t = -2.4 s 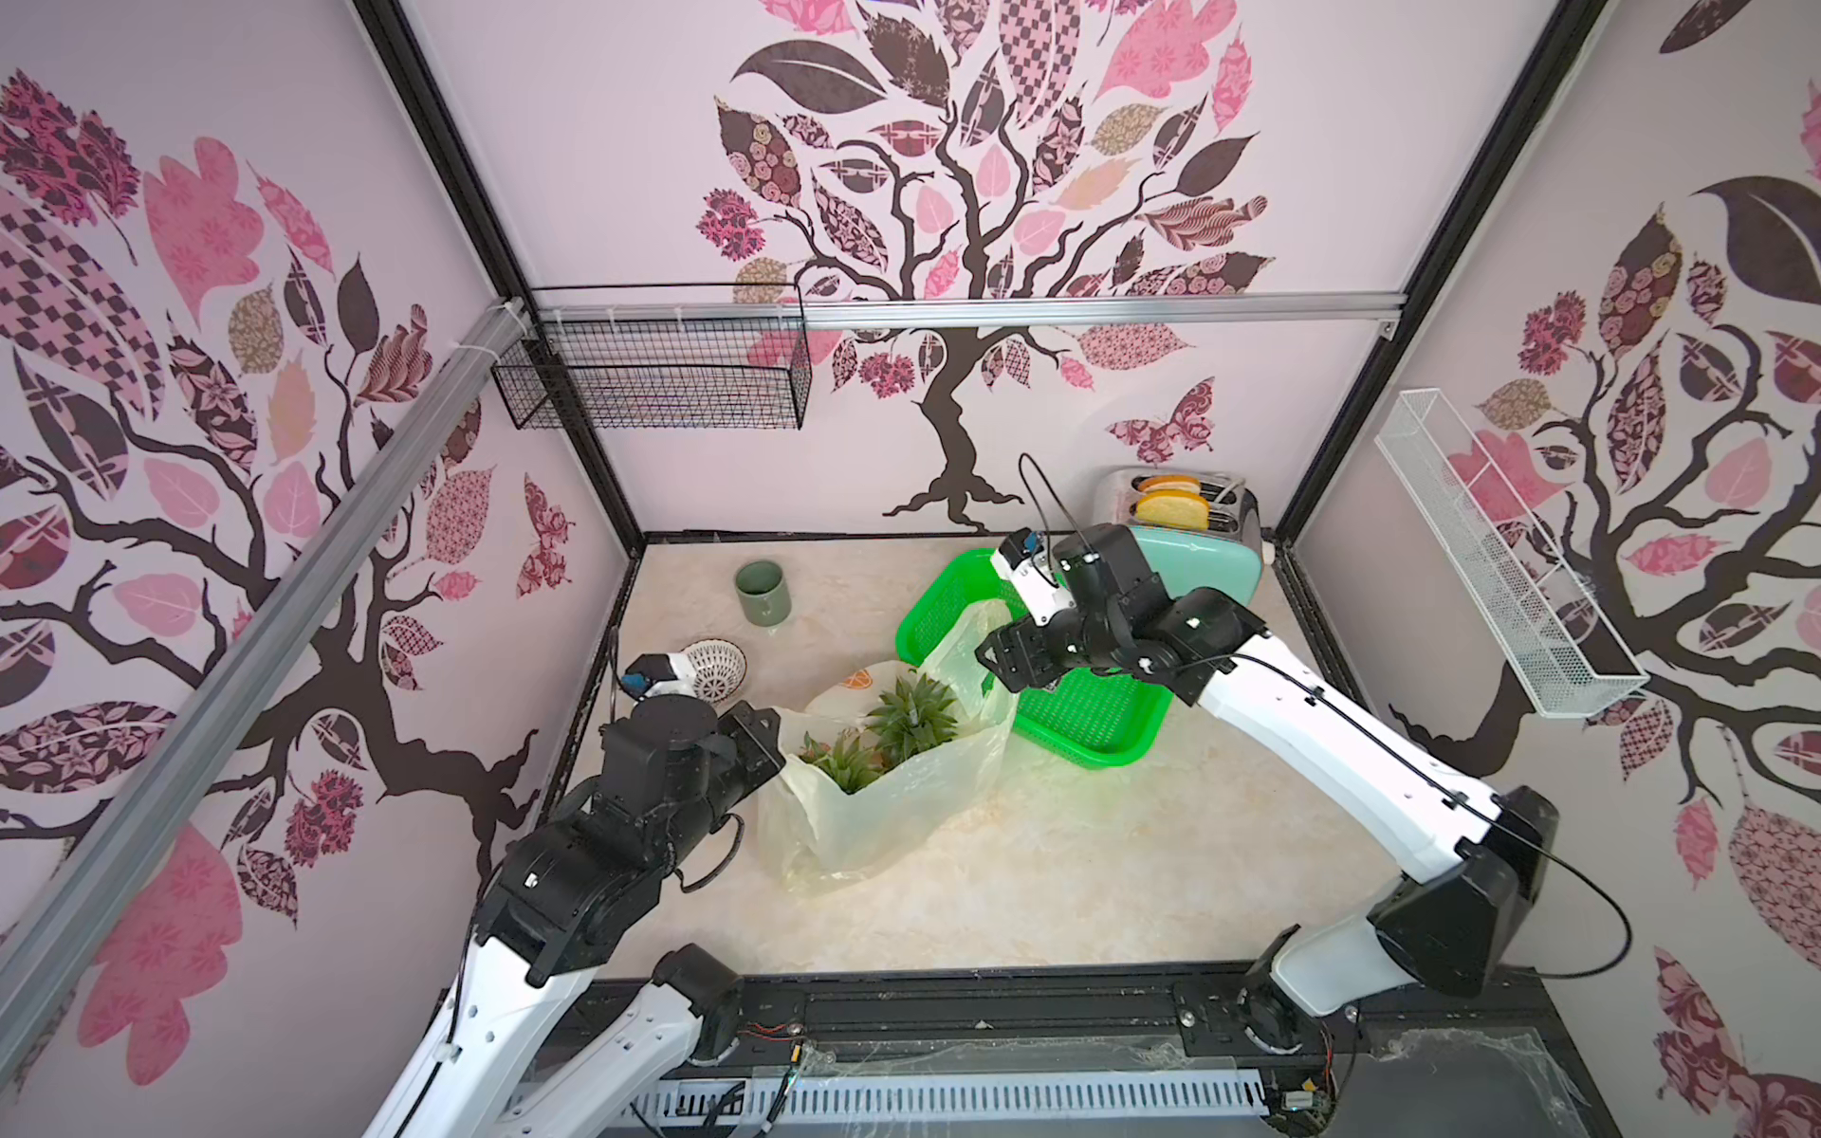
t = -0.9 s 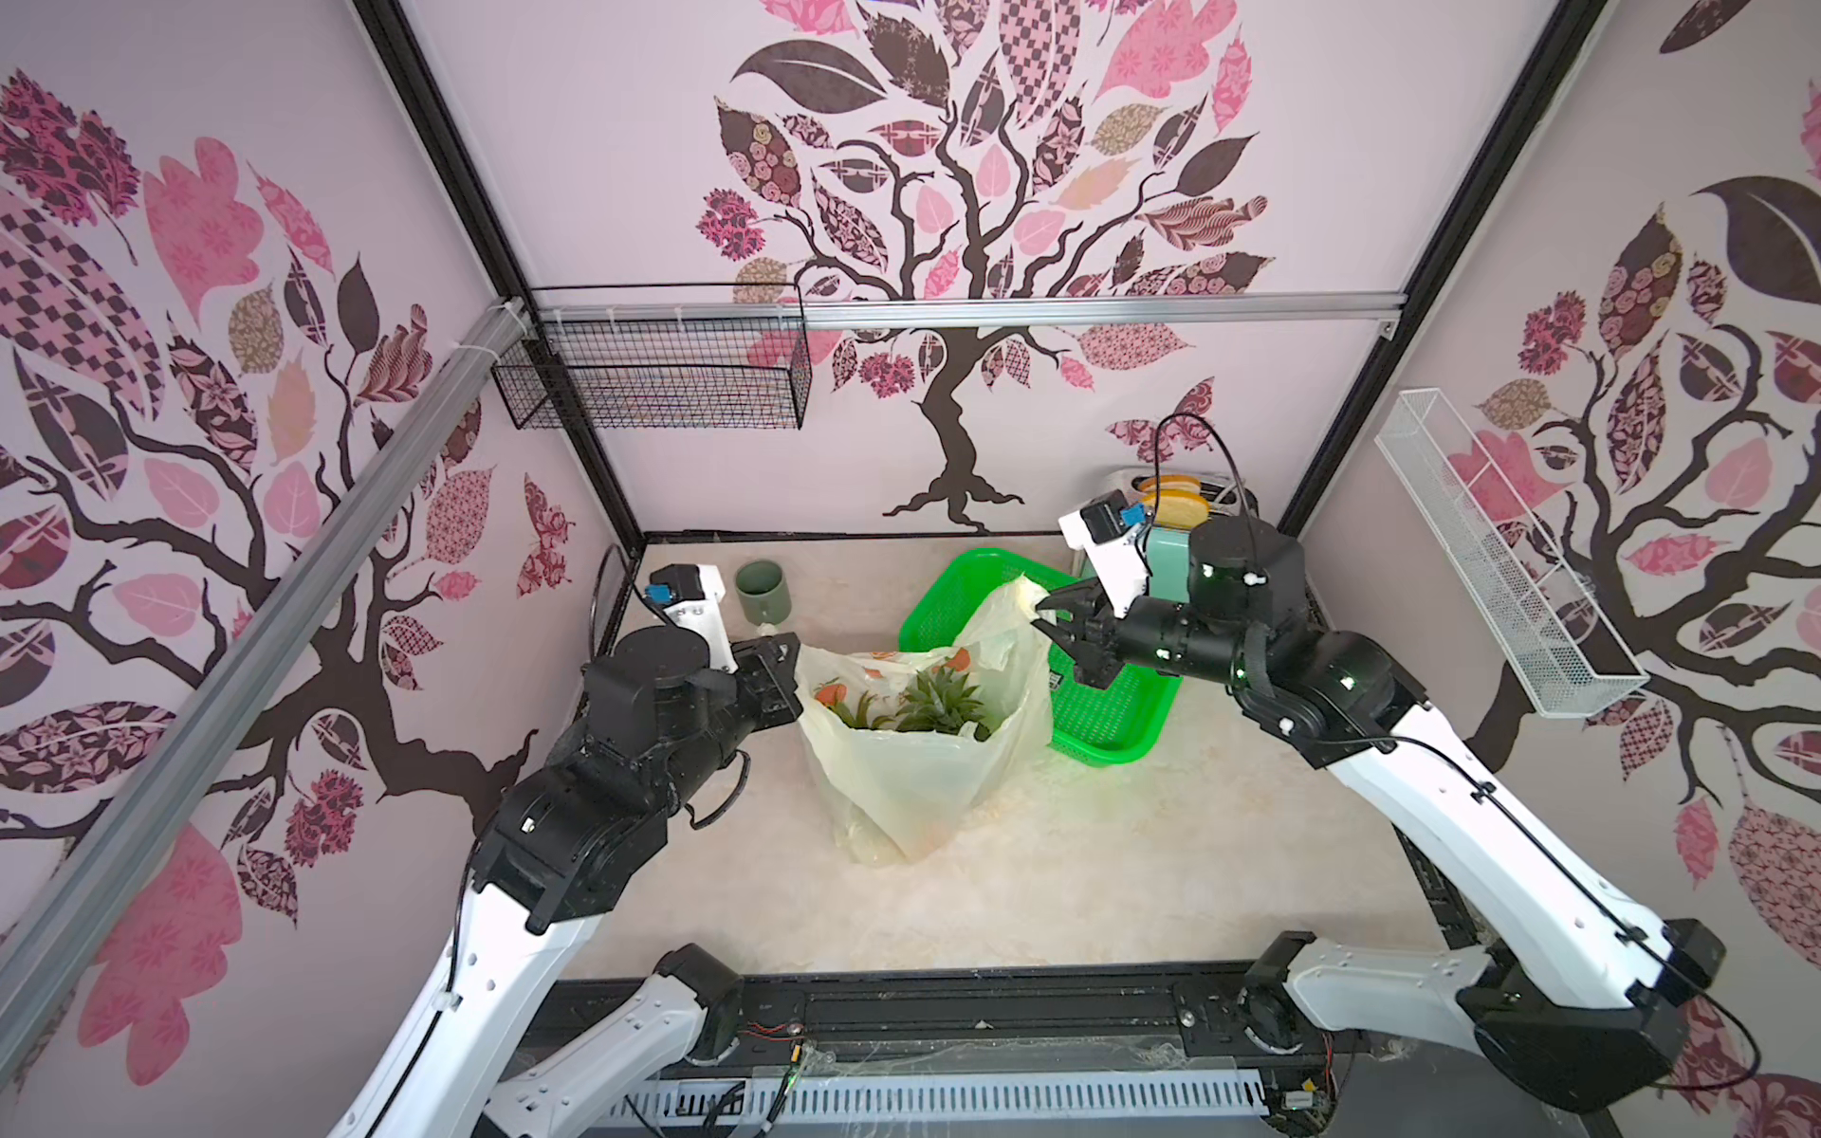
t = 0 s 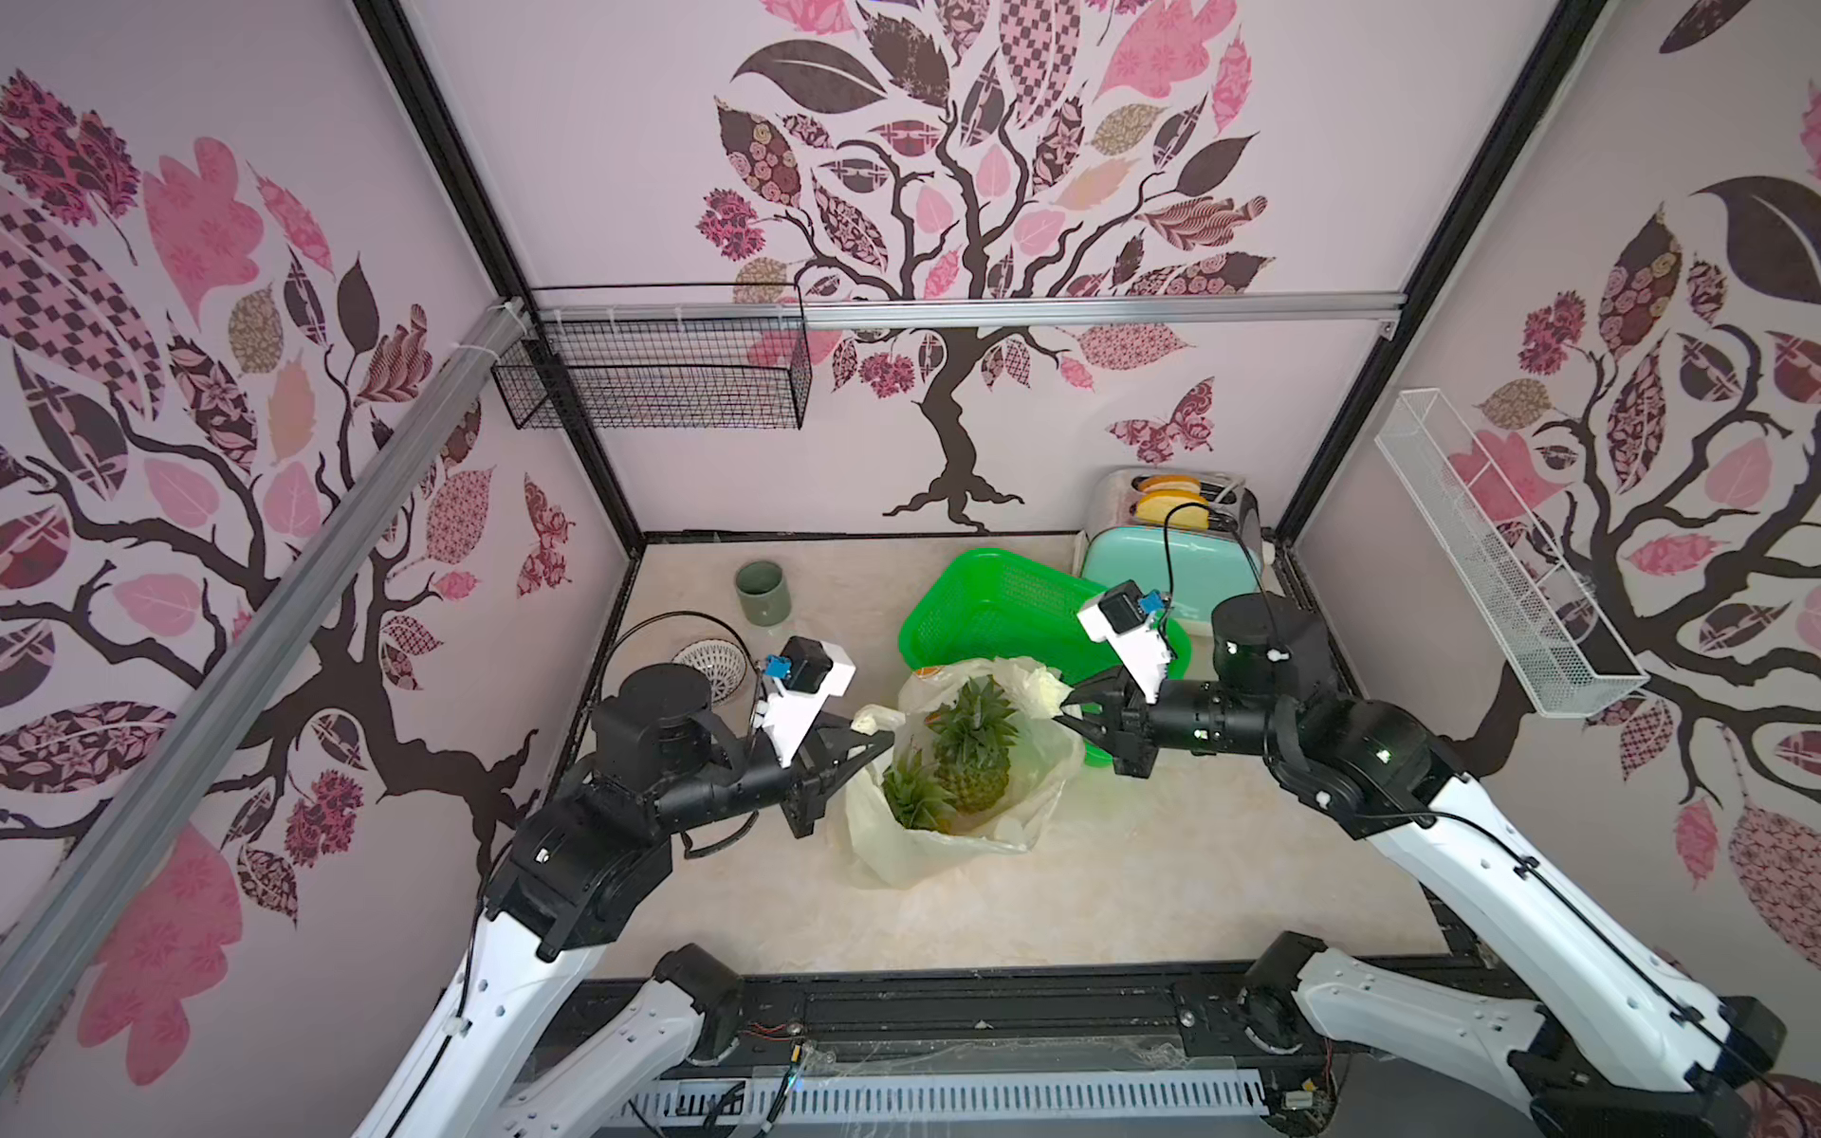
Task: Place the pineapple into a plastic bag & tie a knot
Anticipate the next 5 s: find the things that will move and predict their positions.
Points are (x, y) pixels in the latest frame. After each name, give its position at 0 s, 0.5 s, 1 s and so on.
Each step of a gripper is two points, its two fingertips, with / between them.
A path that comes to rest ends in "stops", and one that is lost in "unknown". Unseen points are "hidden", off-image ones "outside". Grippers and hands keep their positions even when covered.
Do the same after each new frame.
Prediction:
robot's left gripper: (893, 735)/(893, 735) (898, 734)/(898, 734) (893, 732)/(893, 733) (901, 729)/(902, 730) (927, 714)/(927, 715) (939, 703)/(945, 714) (896, 714)/(921, 766) (914, 734)/(920, 747) (937, 742)/(939, 750) (942, 741)/(945, 751) (946, 731)/(949, 740)
robot's right gripper: (1042, 706)/(1042, 705) (1033, 711)/(1075, 654) (1038, 701)/(1072, 614) (1018, 701)/(1026, 661) (996, 731)/(996, 730) (951, 765)/(951, 765) (958, 755)/(958, 755) (958, 763)/(958, 762) (926, 753)/(926, 753) (938, 761)/(938, 723) (963, 710)/(973, 671)

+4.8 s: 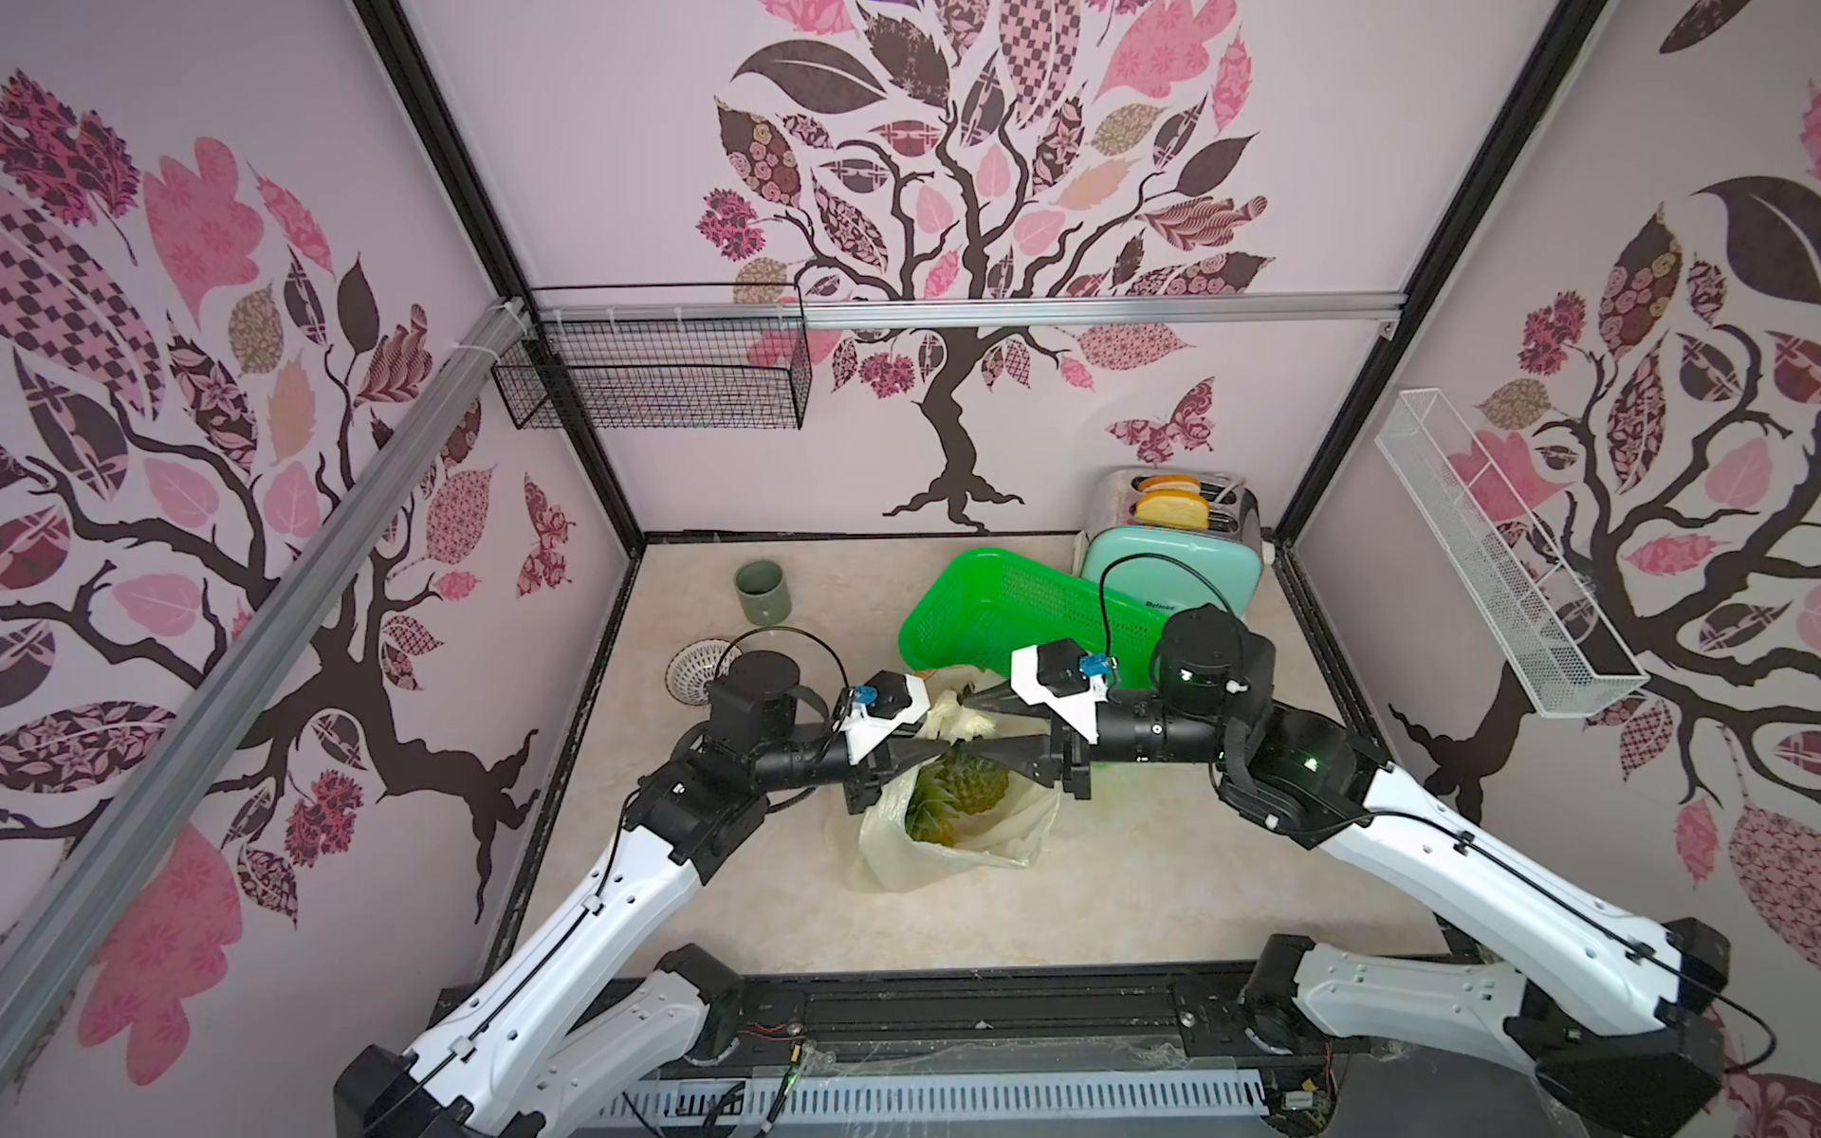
robot's left gripper: (945, 735)/(948, 745) (947, 731)/(950, 740) (947, 718)/(950, 727) (951, 703)/(954, 713) (955, 695)/(958, 704) (957, 695)/(962, 709) (959, 701)/(967, 738) (961, 704)/(966, 728) stops
robot's right gripper: (962, 747)/(964, 706) (987, 668)/(1007, 628) (1035, 667)/(1059, 602) (1012, 701)/(1014, 639) (998, 689)/(998, 688) (966, 711)/(966, 710) (954, 686)/(954, 685) (949, 696)/(949, 696) (949, 704)/(949, 690) (993, 671)/(1003, 623) (952, 679)/(965, 647)

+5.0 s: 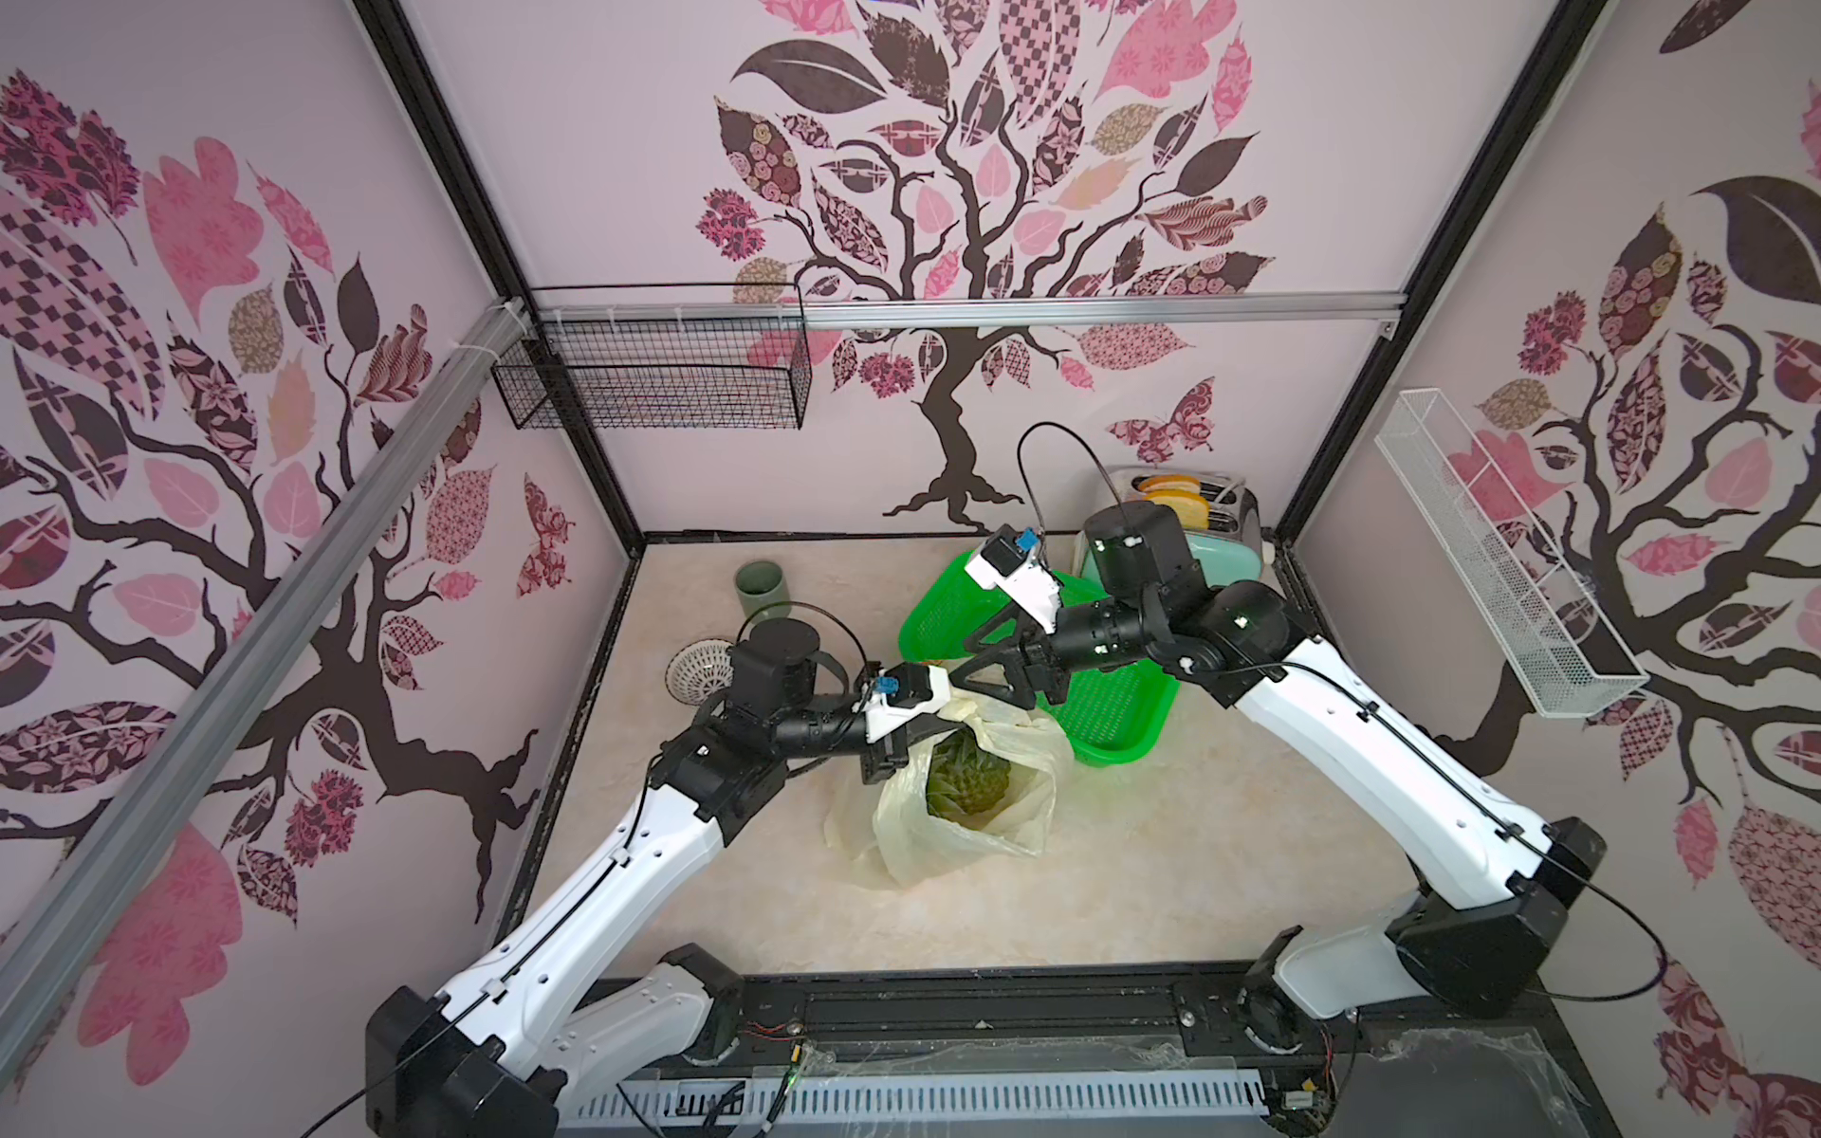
robot's left gripper: (965, 718)/(965, 718) (972, 719)/(972, 720) (973, 721)/(973, 721) (959, 696)/(967, 728) (938, 692)/(956, 749) (966, 692)/(977, 737) (975, 707)/(975, 708) (955, 761)/(955, 762) (933, 747)/(933, 748) (924, 729)/(924, 729) (925, 717)/(925, 718)
robot's right gripper: (952, 679)/(965, 647) (948, 685)/(959, 666) (952, 682)/(953, 681) (952, 681)/(952, 681) (951, 681)/(951, 680) (951, 681)/(951, 681) (952, 682)/(952, 682) (951, 678)/(951, 677) (959, 668)/(960, 668) (984, 663)/(984, 663) (979, 729)/(980, 729)

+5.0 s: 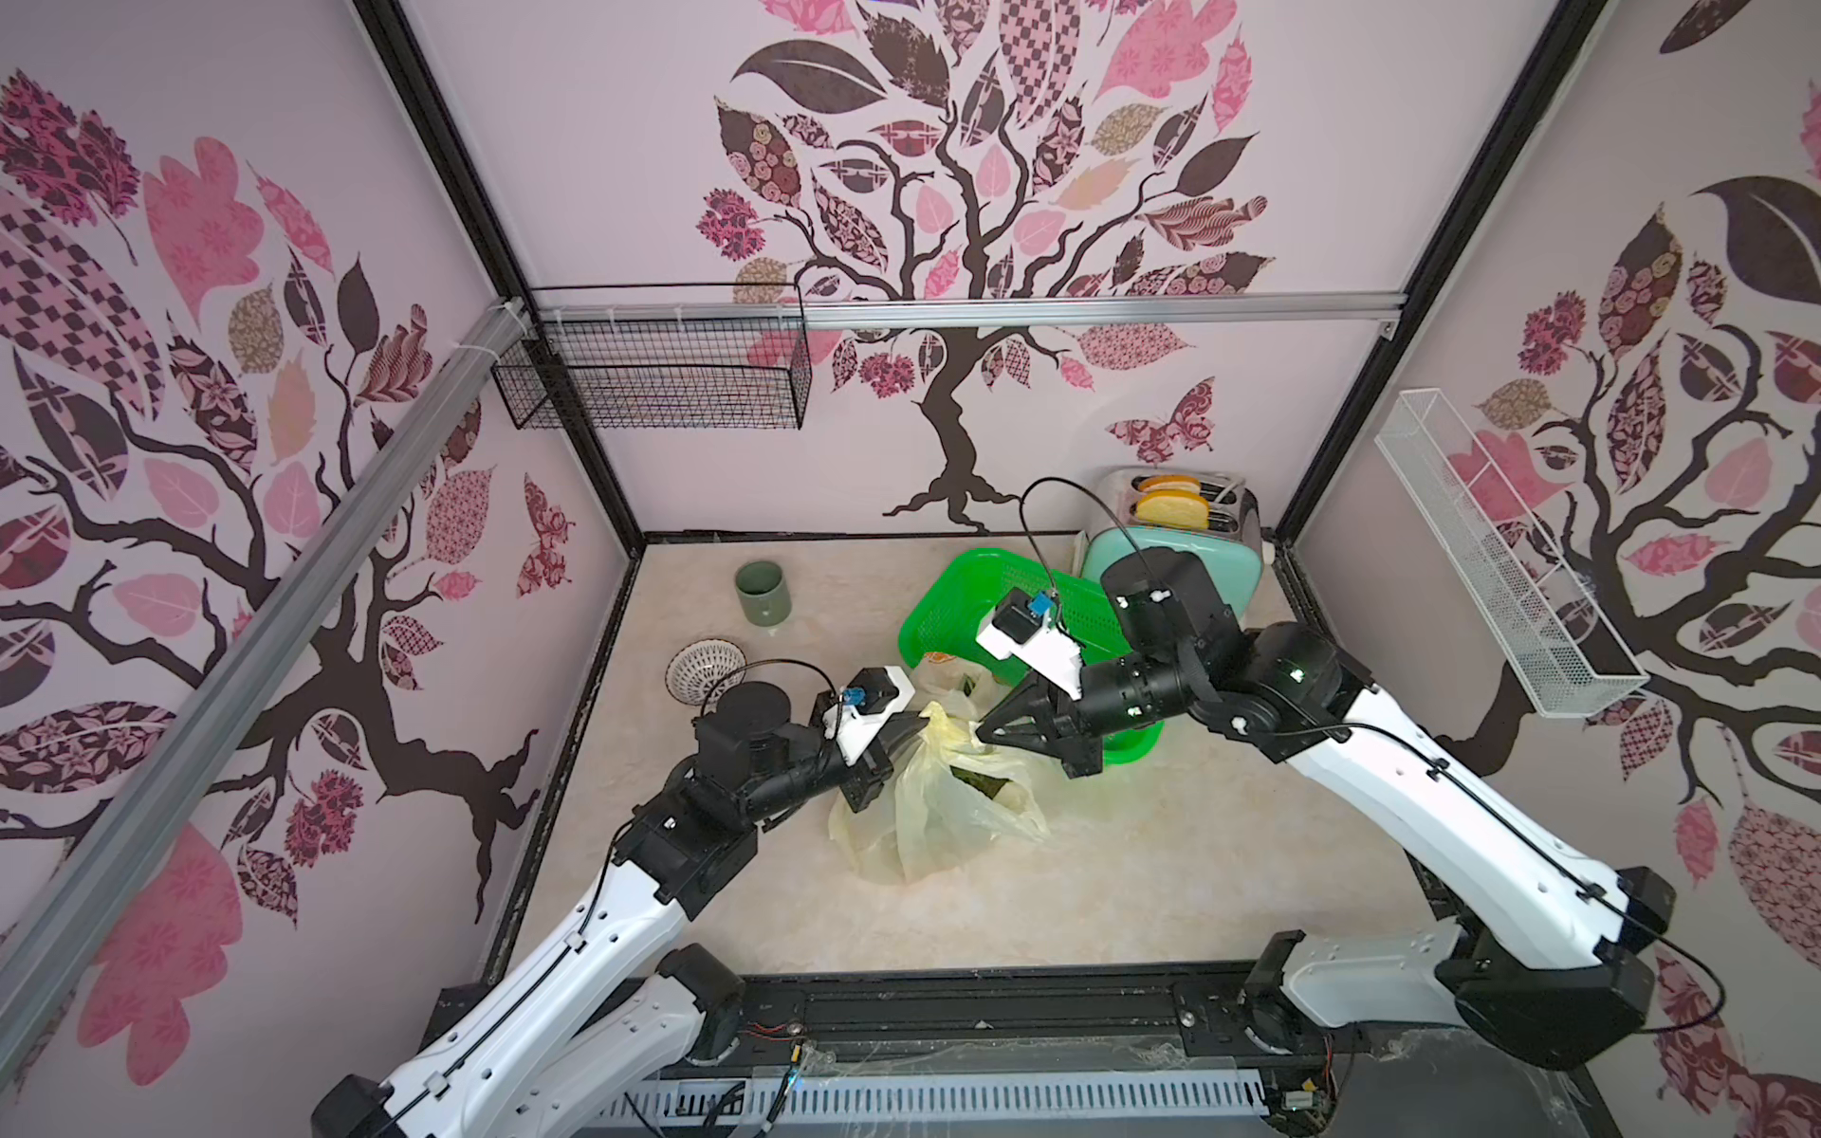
robot's left gripper: (925, 717)/(925, 718) (925, 710)/(925, 711) (920, 705)/(920, 706) (894, 705)/(918, 741) (898, 691)/(941, 760) (929, 703)/(946, 737) (939, 724)/(939, 725) (938, 718)/(939, 719) stops
robot's right gripper: (977, 736)/(978, 736) (974, 807)/(974, 807) (971, 772)/(971, 772) (959, 751)/(959, 751) (956, 756)/(956, 755) (956, 754)/(956, 754) (953, 748)/(953, 748) (933, 715)/(934, 715) (937, 720)/(955, 709) (973, 713)/(999, 702) (956, 674)/(984, 713)

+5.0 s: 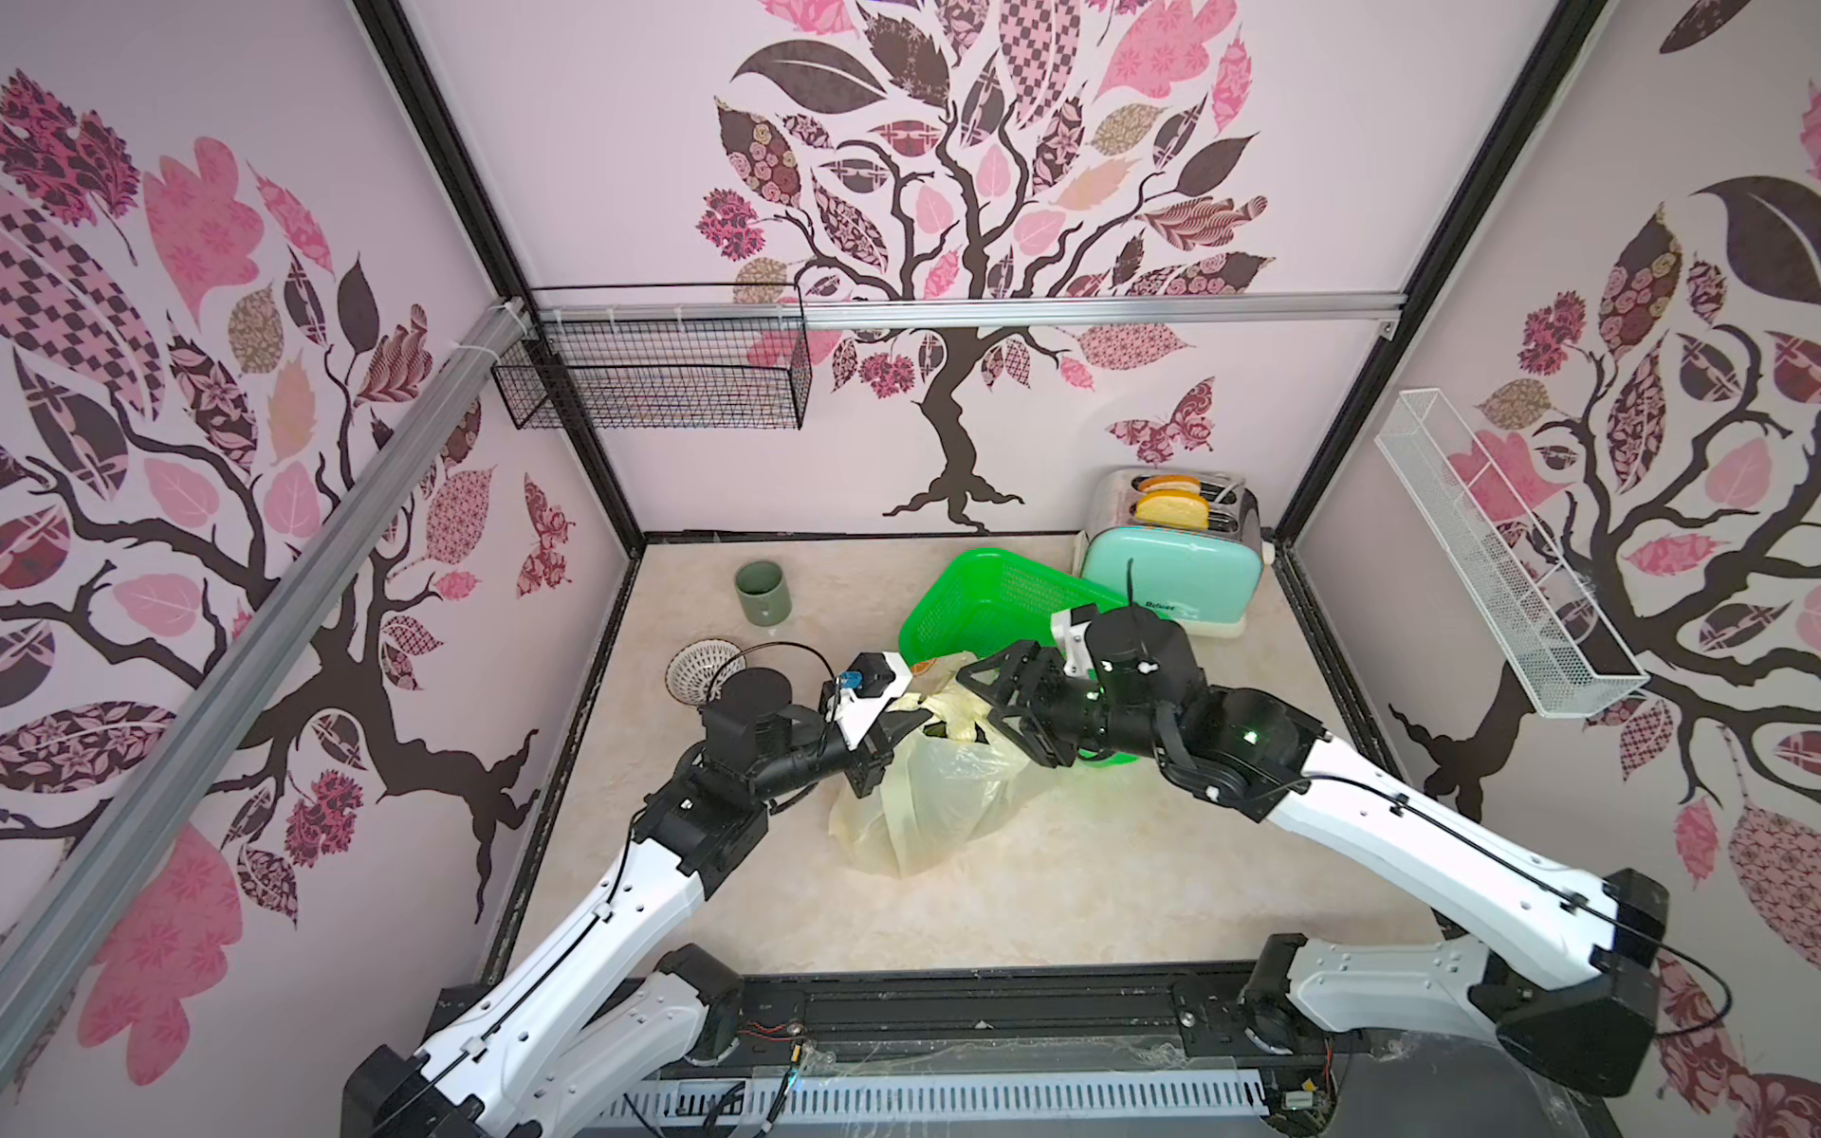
robot's left gripper: (932, 709)/(932, 710) (932, 711)/(932, 711) (933, 720)/(933, 721) (934, 732)/(934, 733) (935, 747)/(938, 754) (910, 740)/(933, 786) (893, 728)/(915, 771) (894, 722)/(913, 763) (915, 745)/(915, 745) (921, 754)/(921, 754) (935, 761)/(935, 762)
robot's right gripper: (960, 673)/(988, 711) (930, 672)/(956, 719) (913, 669)/(935, 710) (904, 672)/(914, 691) (907, 700)/(908, 702) (919, 690)/(919, 690) stops

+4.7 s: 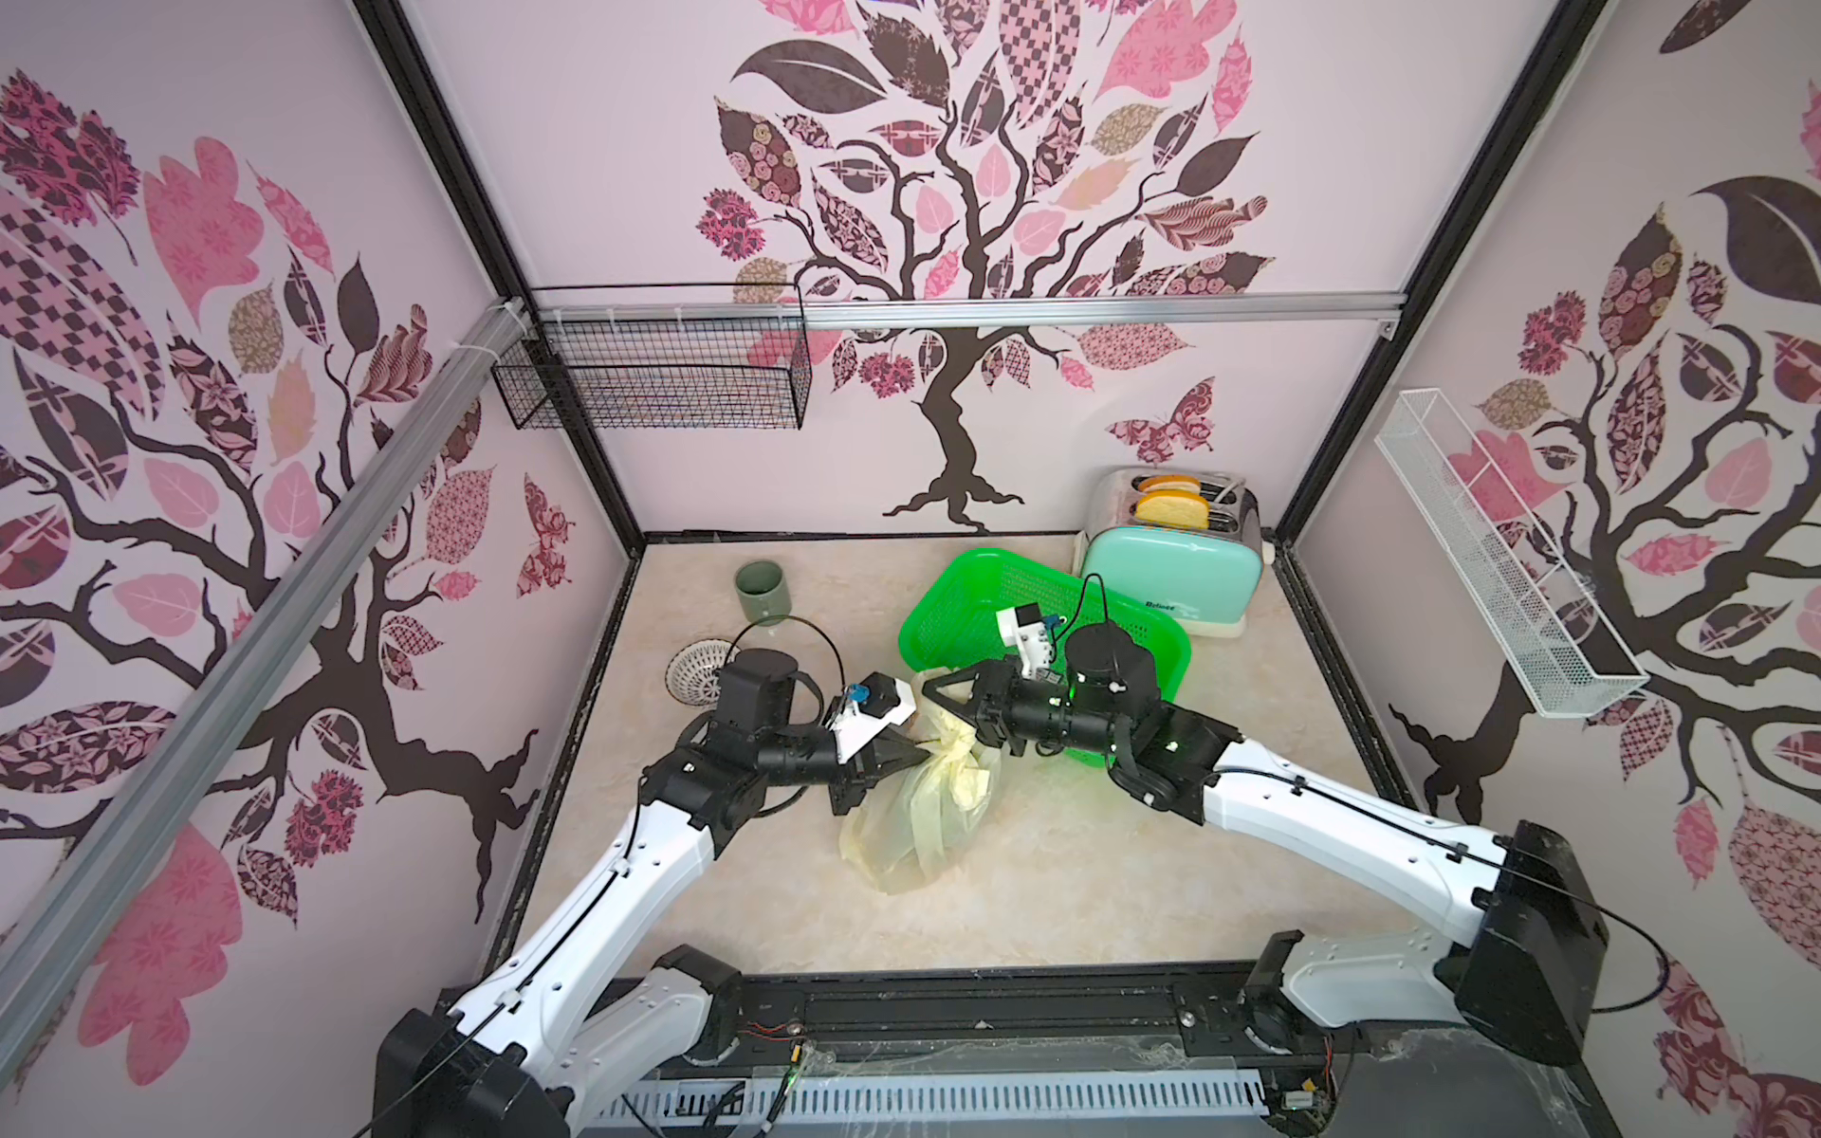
robot's left gripper: (926, 755)/(926, 756) (932, 762)/(932, 762) (903, 708)/(914, 738) (919, 698)/(924, 739) (926, 716)/(926, 723) (913, 748)/(913, 748) (917, 748)/(917, 751) (912, 734)/(919, 760) (875, 721)/(889, 749) (890, 702)/(911, 739) (901, 696)/(920, 734)

